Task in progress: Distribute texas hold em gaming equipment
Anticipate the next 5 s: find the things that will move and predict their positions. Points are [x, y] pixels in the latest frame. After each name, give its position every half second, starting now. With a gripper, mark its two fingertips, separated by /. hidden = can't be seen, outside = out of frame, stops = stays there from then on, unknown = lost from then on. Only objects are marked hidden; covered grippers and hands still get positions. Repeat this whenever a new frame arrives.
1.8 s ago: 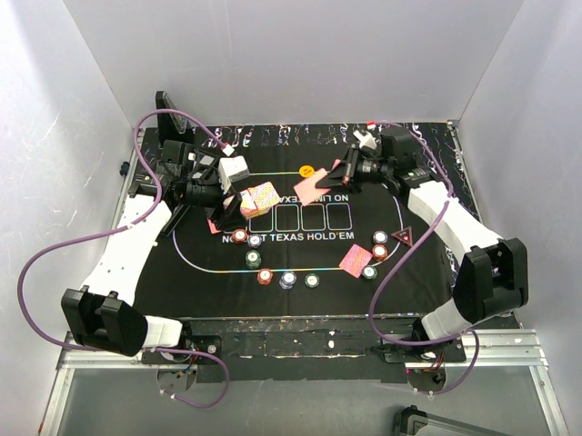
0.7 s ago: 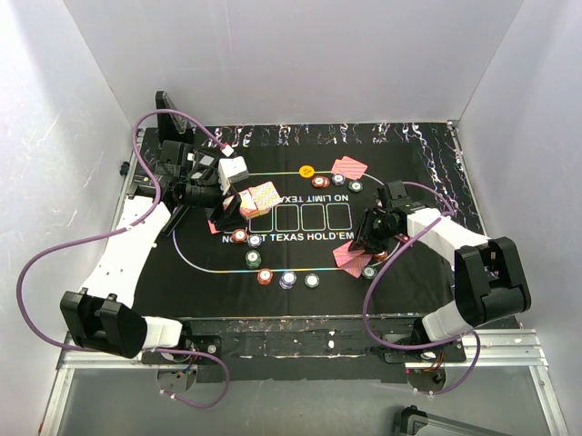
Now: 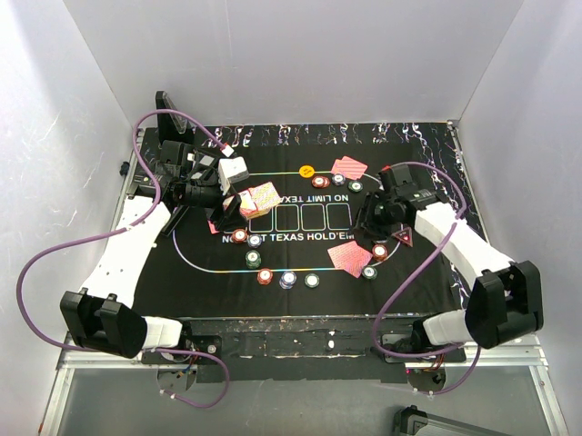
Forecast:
red-backed playing card: [345, 255] [345, 255] [345, 255] [346, 256] [353, 261] stops
number playing card with red back: [264, 196] [264, 197] [265, 198] [265, 198] [265, 198] [265, 198] [265, 198] [265, 199] [268, 196] [275, 191] [282, 187]
right gripper: [354, 233]/[368, 246] [319, 237]/[334, 243] [317, 237]/[333, 242] [324, 243]/[339, 247] [329, 240]/[345, 244] [309, 195]/[325, 204] [270, 193]/[288, 200] [254, 200]/[270, 206] [264, 196]/[268, 198] [275, 191]/[278, 193] [286, 187]/[288, 188]

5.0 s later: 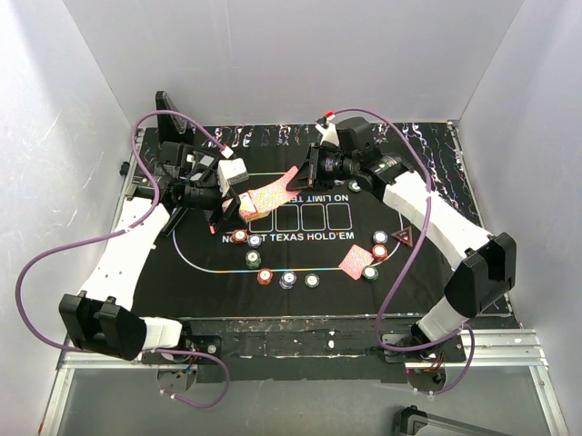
deck of red-backed cards: [259, 202] [259, 200] [259, 199] [255, 198] [249, 196] [246, 193] [246, 189] [248, 193] [252, 198] stops
number playing card with red back: [283, 186] hidden hidden hidden [286, 208] stops
face card with red back: [266, 197] [266, 196] [266, 195] [261, 193] [255, 191] [252, 188] [252, 183] [254, 188] [257, 193] [258, 193] [263, 190]
left gripper: [247, 199]/[246, 215] [247, 199]/[245, 215] [247, 198]/[245, 214] [241, 197]/[240, 213] [234, 195]/[234, 212] [231, 193]/[232, 210] [231, 190]/[233, 208] [235, 194]/[237, 211] [240, 197]/[240, 213] stops
right gripper: [286, 186]/[289, 188] [302, 200]/[304, 202] [317, 214]/[320, 216] [305, 221]/[309, 223] [286, 227]/[291, 229] [281, 223]/[289, 233] [285, 212]/[297, 235] [287, 199]/[305, 209] [264, 193]/[283, 198] [256, 194]/[274, 199] [259, 190]/[269, 194]

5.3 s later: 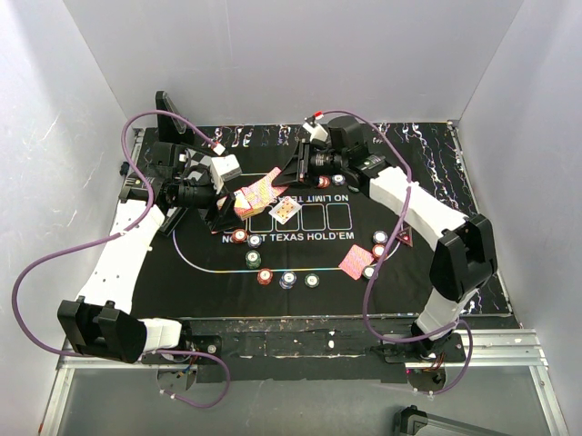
face card with red back: [272, 184] [296, 175] [310, 169] hidden hidden [296, 213] stops
right gripper: [272, 183]/[275, 184] [297, 172]/[299, 174] [313, 181]/[315, 184] [307, 216]/[310, 217] [294, 233]/[297, 234] [290, 235]/[294, 237] [287, 234]/[295, 239] [288, 219]/[300, 232] [281, 206]/[298, 222] [262, 196]/[281, 206] [252, 193]/[271, 199]

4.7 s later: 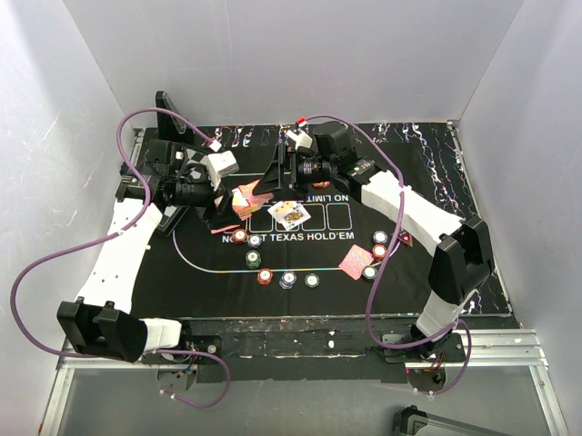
deck of red-backed cards: [251, 197] [252, 198] [252, 198] [252, 198] [252, 198] [252, 198] [242, 198] [238, 197] [238, 196] [236, 192] [230, 188]
face card with red back: [256, 193] [259, 193] [269, 188] [283, 180] [307, 169] [319, 189] hidden hidden hidden hidden [308, 224]
red-backed playing card: hidden hidden hidden [265, 191] [240, 227] [244, 226] stops
red-backed playing card: hidden hidden hidden hidden [254, 195] [254, 195] [245, 195] [241, 194] [241, 193] [239, 189] [233, 185]
left gripper: [239, 196]/[238, 213] [240, 197]/[240, 213] [240, 197]/[240, 213] [240, 197]/[240, 213] [240, 197]/[240, 213] [240, 197]/[240, 213] [230, 197]/[232, 214] [226, 196]/[229, 213] [226, 195]/[229, 213] [225, 192]/[228, 210] [220, 187]/[223, 206]
right gripper: [253, 192]/[274, 199] [252, 193]/[266, 197] [266, 187]/[271, 189] [285, 178]/[288, 180] [309, 166]/[311, 168] [321, 187]/[324, 189] [302, 222]/[305, 224] [294, 236]/[299, 238] [288, 235]/[299, 241] [269, 224]/[285, 241] [272, 227]/[288, 233]

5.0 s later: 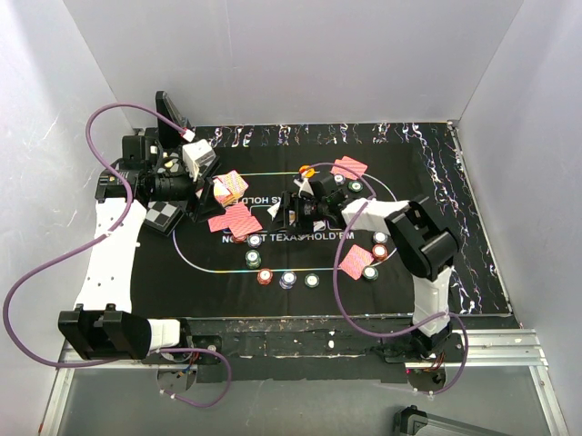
deck of red-backed cards: [230, 188] [230, 189] [231, 189] [231, 189] [231, 189] [231, 190] [231, 189] [231, 189] [233, 192] [249, 210] [253, 210]
red-backed playing card: [245, 224] [245, 224] [244, 224] [243, 224] [240, 223] [245, 229] [251, 272] [256, 309] [260, 315] stops
red-backed playing card: [233, 184] [233, 185] [234, 185] [234, 185] [234, 186] [234, 187] [234, 186] [234, 185] [236, 188] [252, 207] [256, 207]
left gripper: [219, 187]/[223, 205] [219, 188]/[223, 206] [219, 188]/[223, 206] [219, 188]/[223, 206] [219, 189]/[223, 207] [219, 190]/[223, 208] [219, 189]/[223, 207] [219, 188]/[223, 206] [222, 191]/[225, 209] [237, 208]/[238, 226] [242, 207]/[242, 226]
right gripper: [272, 227]/[288, 233] [253, 223]/[271, 229] [250, 220]/[264, 228] [254, 224]/[260, 228] [254, 226]/[257, 228] [259, 226]/[261, 228] [262, 263]/[265, 265] [271, 277]/[280, 277] [285, 242]/[302, 240] [275, 189]/[296, 195] [258, 198]/[279, 203]

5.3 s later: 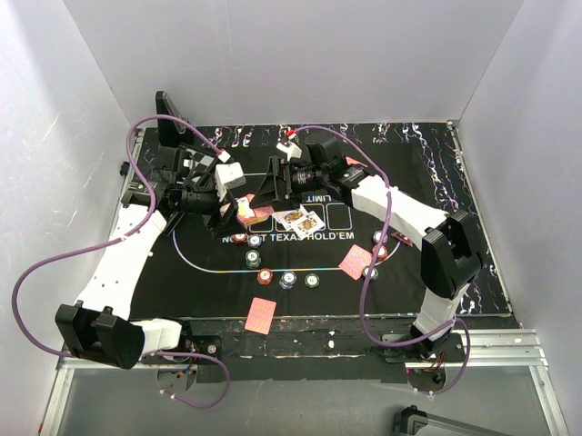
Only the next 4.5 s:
red-backed playing card: [257, 205] [265, 203] [275, 199] [287, 208] [298, 216] [310, 225] [302, 235] stops
right gripper: [250, 204]/[271, 208] [261, 203]/[266, 204] [274, 197]/[276, 199] [286, 205]/[289, 206] [298, 212]/[301, 214] [311, 220]/[313, 221] [305, 229]/[311, 231] [304, 215]/[319, 219] [277, 184]/[301, 188] [252, 204]/[274, 207]

